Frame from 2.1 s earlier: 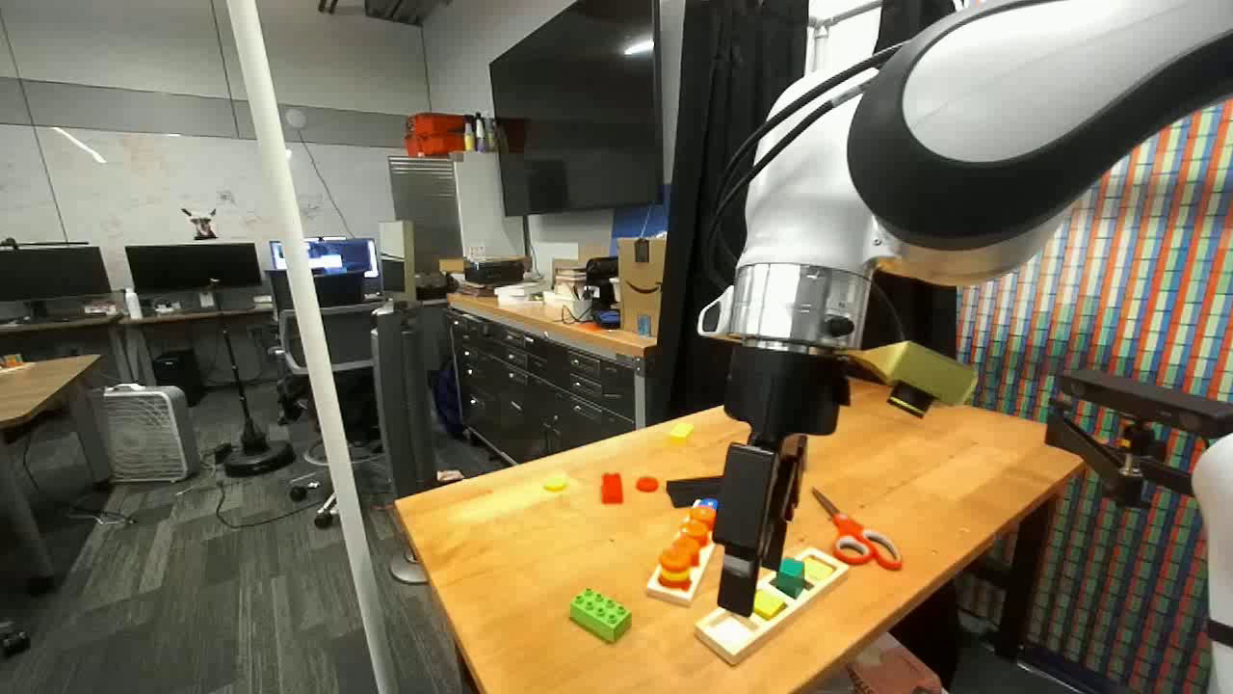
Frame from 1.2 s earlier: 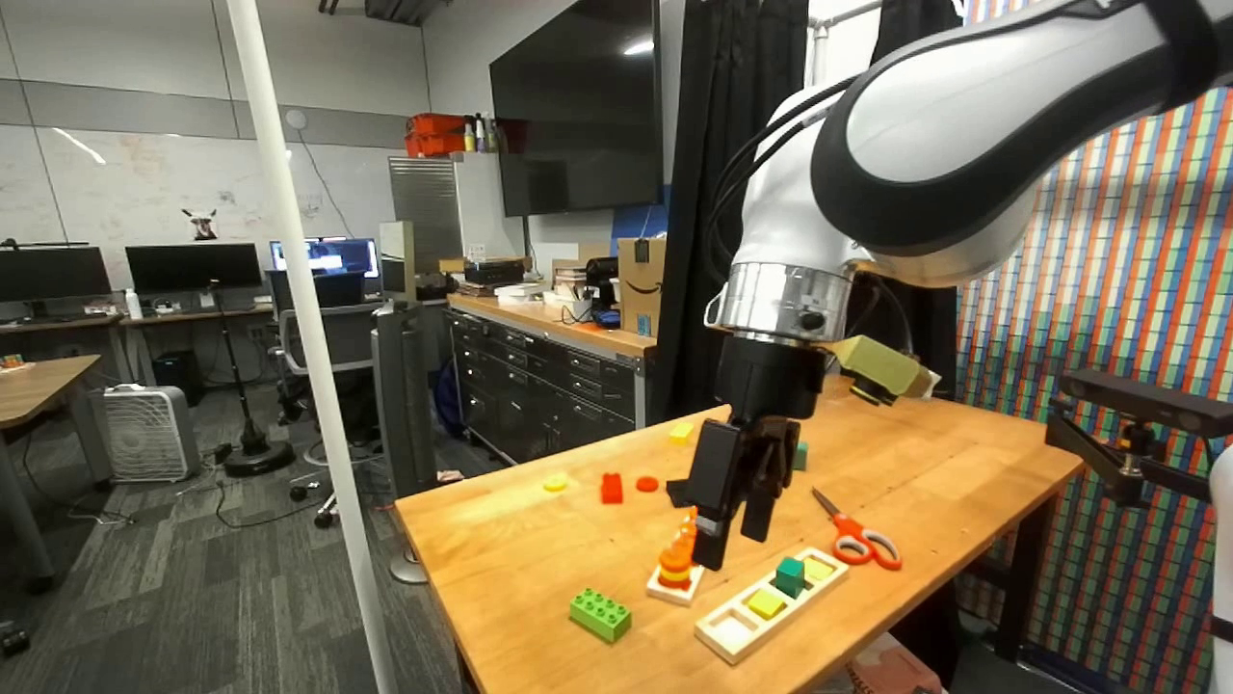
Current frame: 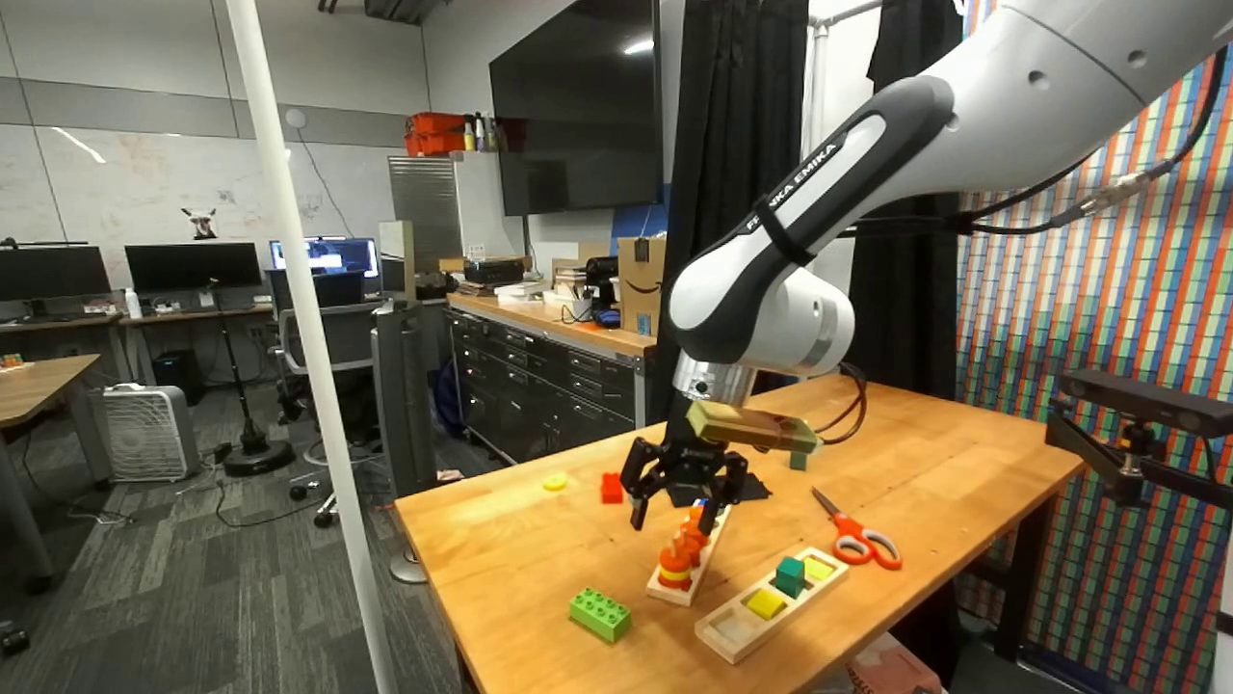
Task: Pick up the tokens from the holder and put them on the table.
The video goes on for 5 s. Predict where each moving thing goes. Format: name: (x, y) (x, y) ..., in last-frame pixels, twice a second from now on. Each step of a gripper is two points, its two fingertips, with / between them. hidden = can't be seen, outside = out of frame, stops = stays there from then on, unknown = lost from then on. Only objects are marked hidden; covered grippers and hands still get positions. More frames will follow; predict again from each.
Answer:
gripper: (701, 531)/(639, 527) (699, 533)/(631, 521) (714, 530)/(647, 515) (728, 531)/(662, 515) (729, 529)/(666, 513) (725, 531)/(663, 516) (729, 528)/(668, 516) (729, 524)/(667, 513) (732, 522)/(671, 511) (733, 519)/(674, 509) (716, 523)/(689, 519)

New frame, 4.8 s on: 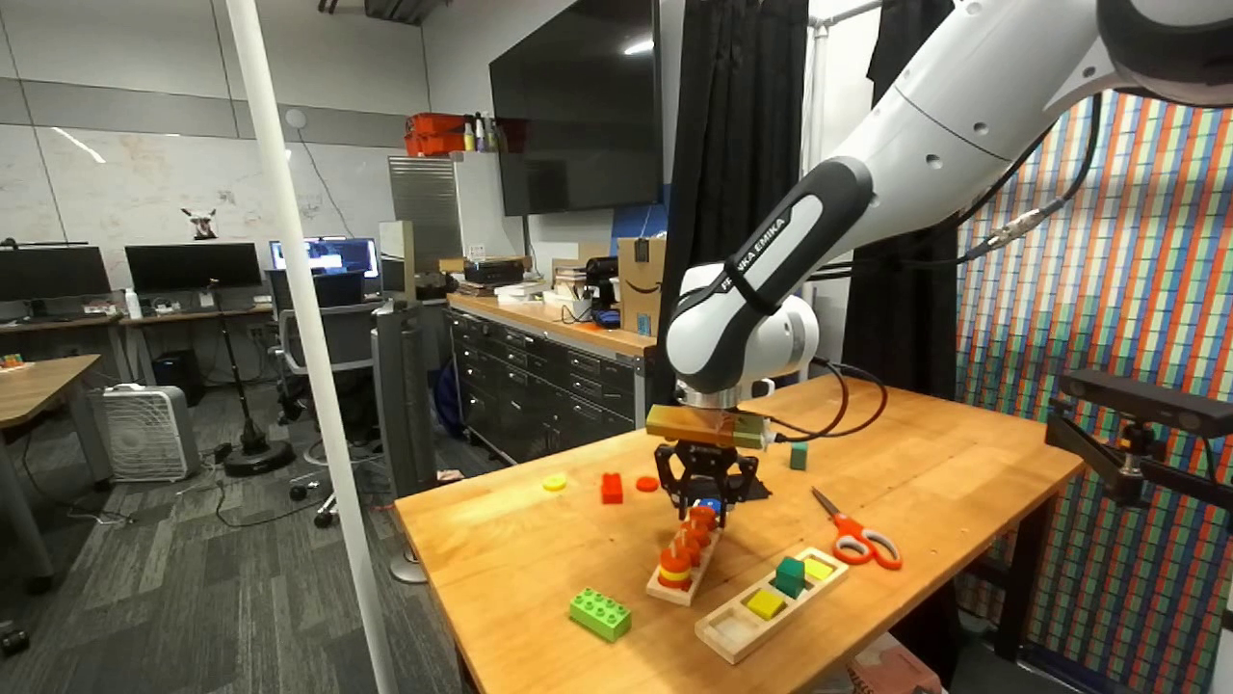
orange ring token: (701, 519) (703, 515) (706, 507) (699, 498) (686, 487) (662, 498) (647, 514) (639, 520) stops
gripper: (723, 523)/(684, 516) (718, 522)/(690, 518) (723, 512)/(696, 509) (715, 502)/(688, 499) (701, 490)/(674, 488) (679, 496)/(651, 497) (659, 525)/(633, 526) (657, 521)/(625, 524) (671, 486)/(615, 491) (710, 417)/(649, 423) (783, 407)/(716, 409)

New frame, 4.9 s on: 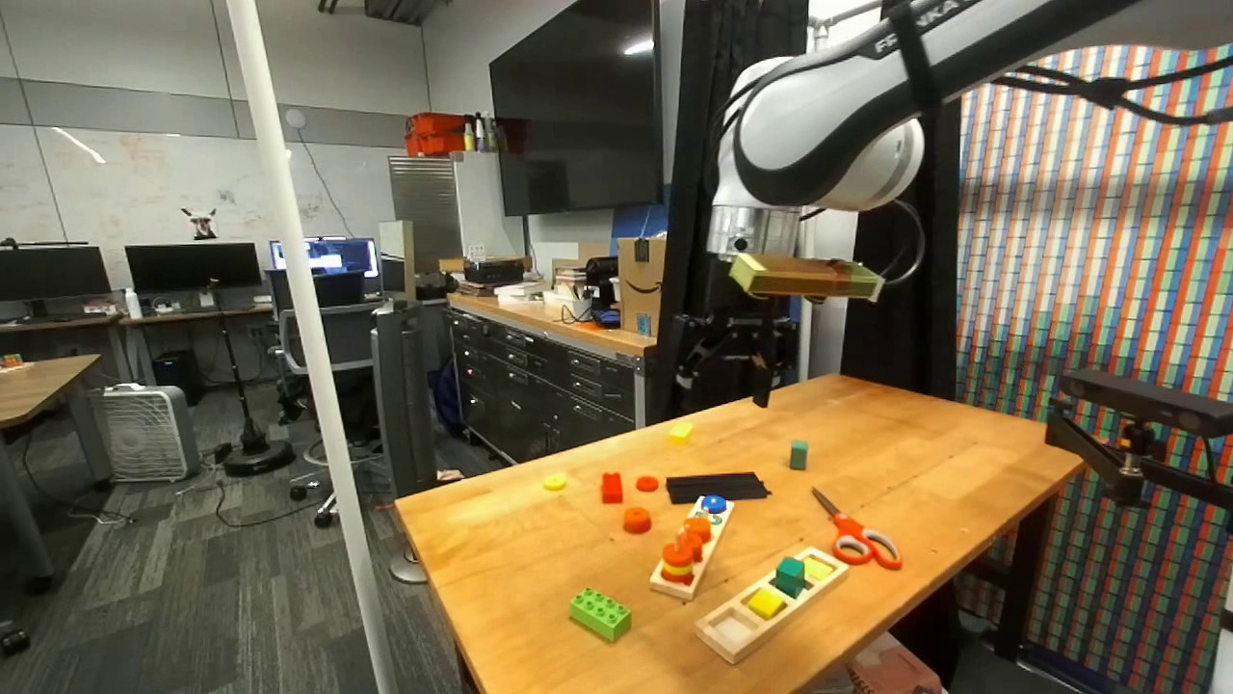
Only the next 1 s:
gripper: (759, 404)/(694, 407) (880, 433)/(817, 438) (961, 425)/(927, 441)

